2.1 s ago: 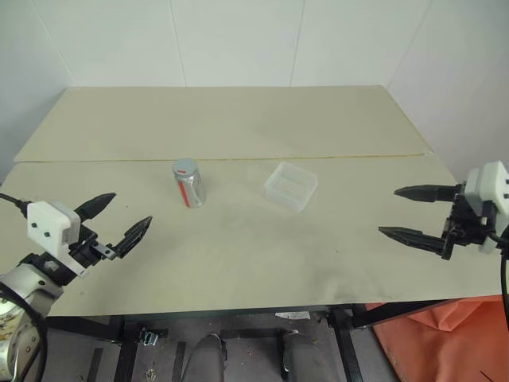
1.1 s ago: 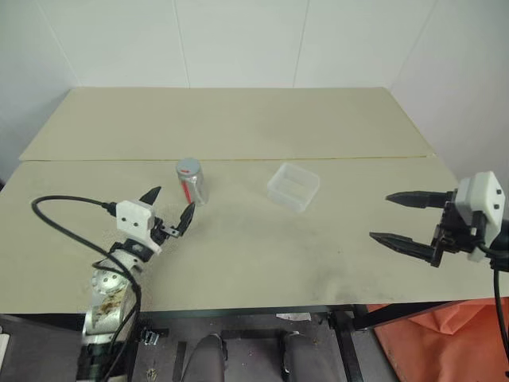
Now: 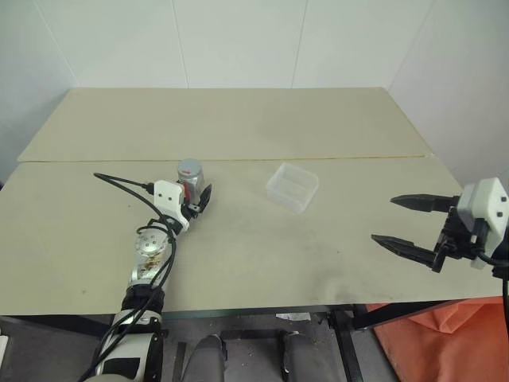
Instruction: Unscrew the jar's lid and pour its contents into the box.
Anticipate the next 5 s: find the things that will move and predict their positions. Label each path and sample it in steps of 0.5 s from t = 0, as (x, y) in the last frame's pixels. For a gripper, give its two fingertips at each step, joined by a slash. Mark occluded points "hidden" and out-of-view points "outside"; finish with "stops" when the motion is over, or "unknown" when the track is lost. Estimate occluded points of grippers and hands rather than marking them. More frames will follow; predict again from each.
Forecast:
silver jar with red stripe: (192, 185) (200, 181) (256, 188) (266, 196) (265, 197) (263, 195) (265, 202) (267, 210) (269, 213) (268, 201) (269, 198)
round gray lid: (189, 168) (196, 164) (255, 168) (266, 176) (266, 177) (263, 176) (266, 183) (269, 190) (272, 194) (271, 182) (271, 179)
left gripper: (181, 175)/(212, 184) (191, 175)/(212, 177) (250, 181)/(267, 193) (259, 189)/(278, 201) (258, 189)/(277, 201) (256, 187)/(275, 201) (259, 193)/(277, 207) (263, 200)/(280, 215) (265, 203)/(282, 218) (263, 193)/(281, 208) (262, 189)/(281, 205)
right gripper: (390, 201)/(371, 236) (386, 185)/(363, 221) (278, 148)/(246, 174) (270, 154)/(239, 179) (273, 158)/(243, 181) (268, 164)/(247, 181) (281, 158)/(263, 183) (298, 149)/(283, 185) (307, 145)/(292, 186) (285, 158)/(251, 180) (281, 162)/(247, 181)

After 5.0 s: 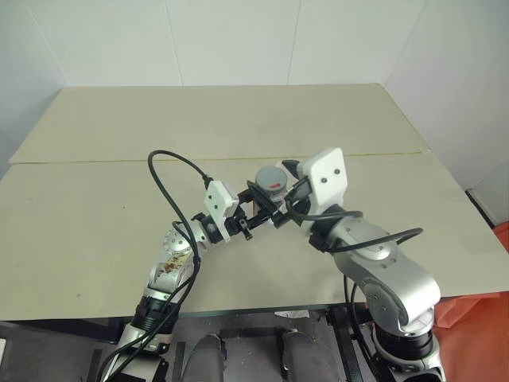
silver jar with red stripe: (269, 198) (270, 200) (278, 209) (275, 205) (273, 212) (269, 208) (268, 206) (265, 204) (257, 200) (255, 198) (259, 198)
round gray lid: (271, 179) (271, 180) (281, 189) (276, 185) (275, 193) (272, 188) (271, 187) (269, 184) (261, 180) (257, 177) (261, 178)
left gripper: (262, 189)/(281, 205) (263, 190)/(282, 206) (273, 197)/(293, 214) (270, 193)/(290, 210) (269, 201)/(288, 217) (264, 198)/(283, 213) (263, 196)/(282, 211) (260, 194)/(278, 209) (252, 190)/(270, 204) (249, 187)/(267, 200) (253, 187)/(272, 202)
right gripper: (281, 162)/(247, 181) (275, 166)/(251, 182) (269, 174)/(269, 203) (258, 173)/(270, 200) (280, 142)/(280, 184) (275, 147)/(243, 175) (275, 154)/(241, 178) (279, 160)/(246, 184) (292, 164)/(259, 188) (286, 156)/(253, 178) (265, 149)/(233, 172)

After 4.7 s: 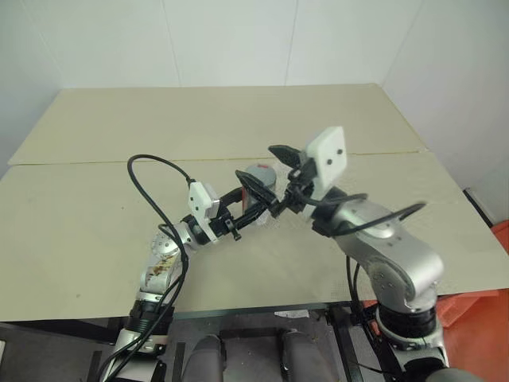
round gray lid: (260, 177) (262, 178) (258, 175) (254, 171) (259, 172) (261, 173) (261, 172) (261, 174) (262, 175) (262, 175) (289, 166)
right gripper: (268, 148)/(235, 171) (263, 149)/(231, 172) (280, 151)/(248, 174) (296, 153)/(264, 177) (275, 151)/(243, 175) (271, 154)/(240, 178) (280, 157)/(249, 182) (278, 159)/(250, 188) (273, 159)/(247, 185) (267, 159)/(245, 183) (290, 155)/(273, 169)

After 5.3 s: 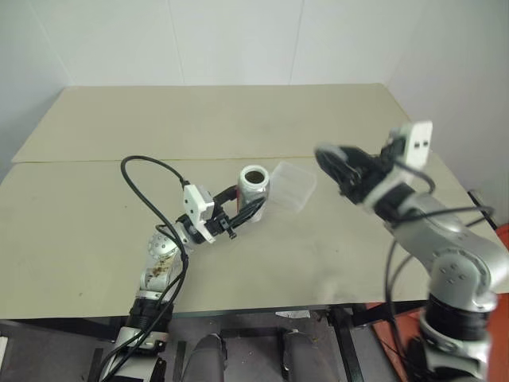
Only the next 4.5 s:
silver jar with red stripe: (253, 193) (242, 182) (243, 178) (254, 156) (283, 142) (291, 129) (264, 136) (220, 169) (213, 181) (213, 182)
round gray lid: (331, 154) (352, 236) (355, 246) (358, 249) (363, 251) (364, 251) (362, 249) (356, 247) stops
left gripper: (247, 185)/(265, 198) (235, 174)/(254, 187) (237, 170)/(255, 184) (248, 149)/(264, 159) (284, 139)/(294, 135) (297, 128)/(306, 124) (263, 134)/(277, 131) (210, 163)/(230, 166) (204, 175)/(224, 178) (199, 177)/(227, 189)
right gripper: (328, 146)/(315, 151) (357, 227)/(338, 234) (365, 224)/(335, 239) (366, 188)/(334, 204) (365, 198)/(332, 212) (370, 201)/(336, 214) (365, 202)/(332, 214) (355, 200)/(324, 213) (351, 200)/(320, 215) (349, 200)/(319, 215)

